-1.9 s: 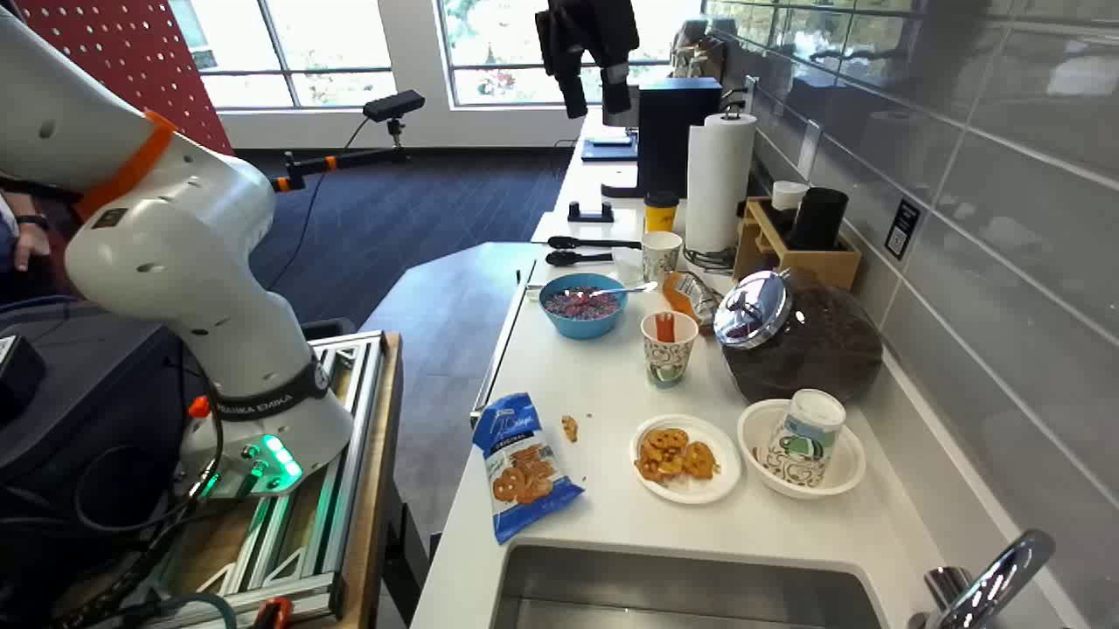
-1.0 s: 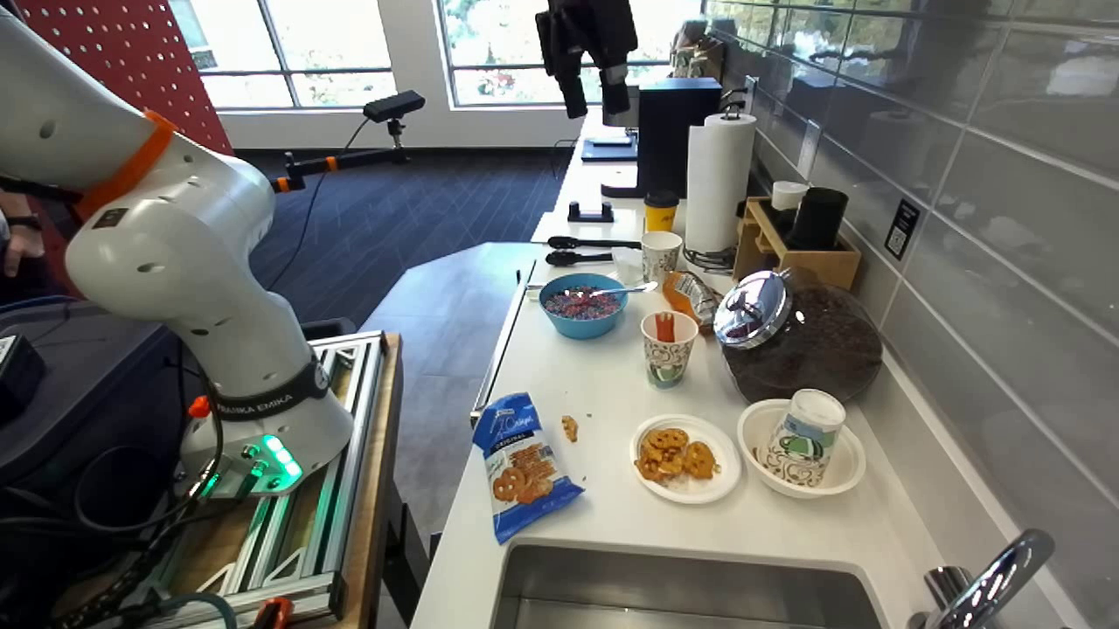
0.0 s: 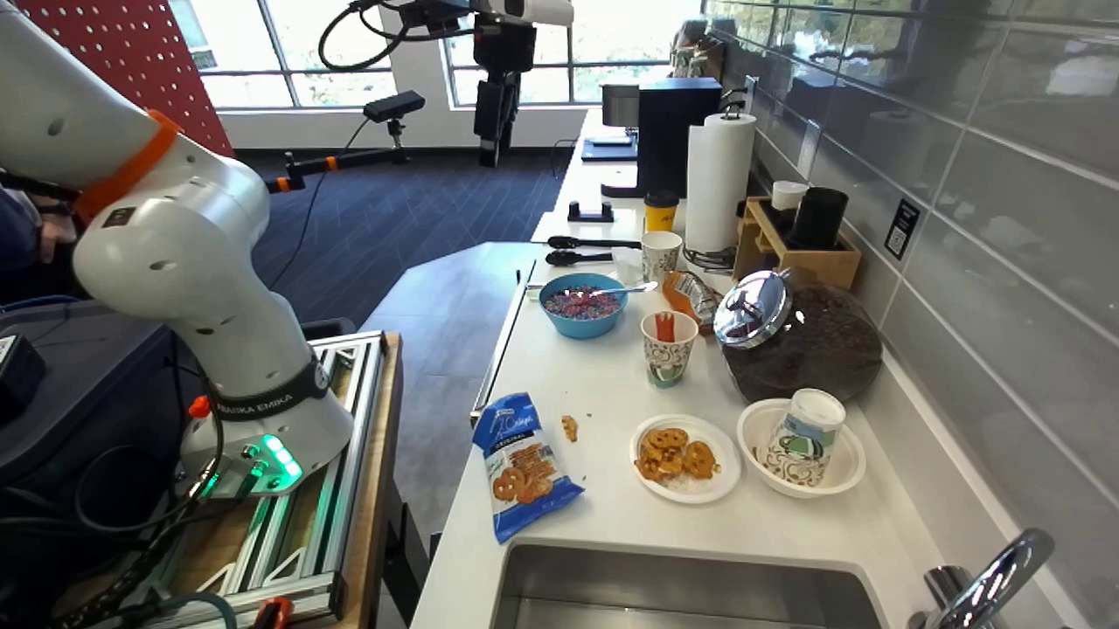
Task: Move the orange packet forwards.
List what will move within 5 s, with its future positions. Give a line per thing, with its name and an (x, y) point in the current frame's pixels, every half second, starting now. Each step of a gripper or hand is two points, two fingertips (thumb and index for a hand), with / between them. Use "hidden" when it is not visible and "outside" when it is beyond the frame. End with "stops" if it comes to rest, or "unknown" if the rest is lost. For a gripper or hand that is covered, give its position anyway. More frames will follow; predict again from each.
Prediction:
human hand: (40, 248)/(45, 260) (31, 246)/(37, 259) outside (3, 255)/(9, 269) (8, 239)/(17, 258) (16, 248)/(28, 266) (17, 254)/(27, 271) (9, 253)/(16, 267) (1, 258)/(8, 272) stops
gripper: (489, 167)/(503, 150) (504, 163)/(511, 146) (505, 164)/(513, 146) (498, 196)/(524, 181) (535, 220)/(569, 203) (601, 232)/(640, 215) (625, 241)/(661, 224) (633, 244)/(668, 225) (655, 258)/(690, 238) (670, 277)/(704, 257) (674, 284)/(706, 265)

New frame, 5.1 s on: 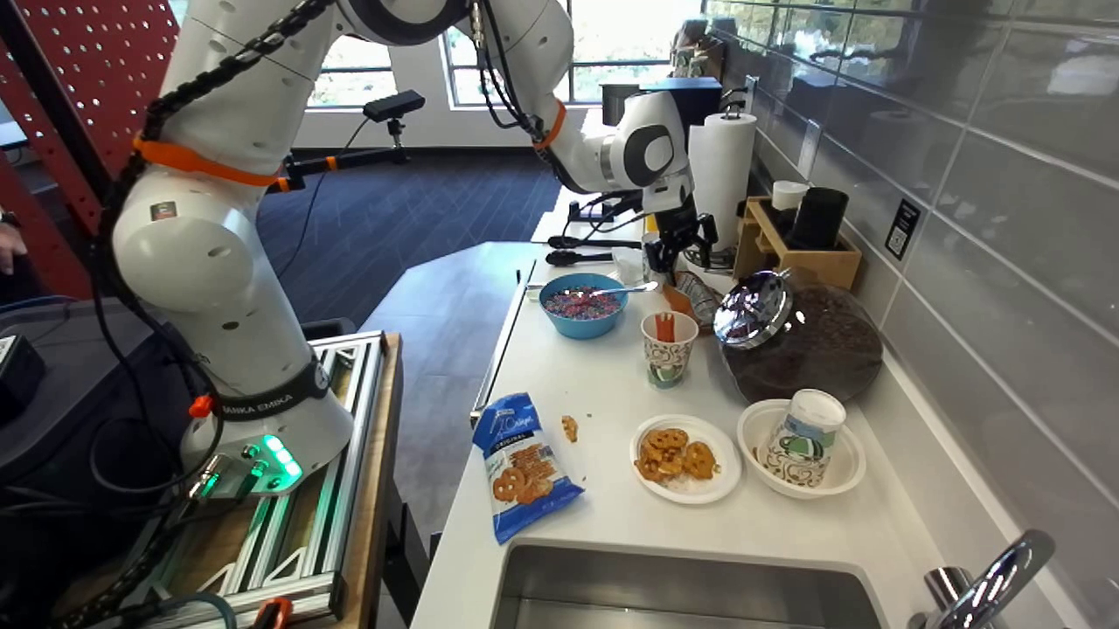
orange snack packet: (694, 301) (695, 301) (701, 298) (695, 293) (679, 286) (662, 279) (646, 278) (615, 281) (582, 309) (549, 348) (542, 374)
patterned paper cup: (668, 348) (668, 348) (668, 348) (668, 348) (668, 348) (668, 348) (672, 350) (676, 385) (675, 399) stops
long orange stick sachet: (664, 342) (664, 342) (664, 342) (664, 342) (664, 342) (664, 342) (667, 357) (664, 432) (663, 464) stops
gripper: (675, 285)/(706, 267) (685, 282)/(696, 276) (696, 275)/(697, 275) (718, 251)/(718, 251) (695, 219)/(696, 219) (658, 237)/(659, 237) (639, 246)/(639, 246) (612, 234)/(613, 234) (582, 261)/(582, 261) (549, 309)/(549, 309) (540, 336)/(548, 338)

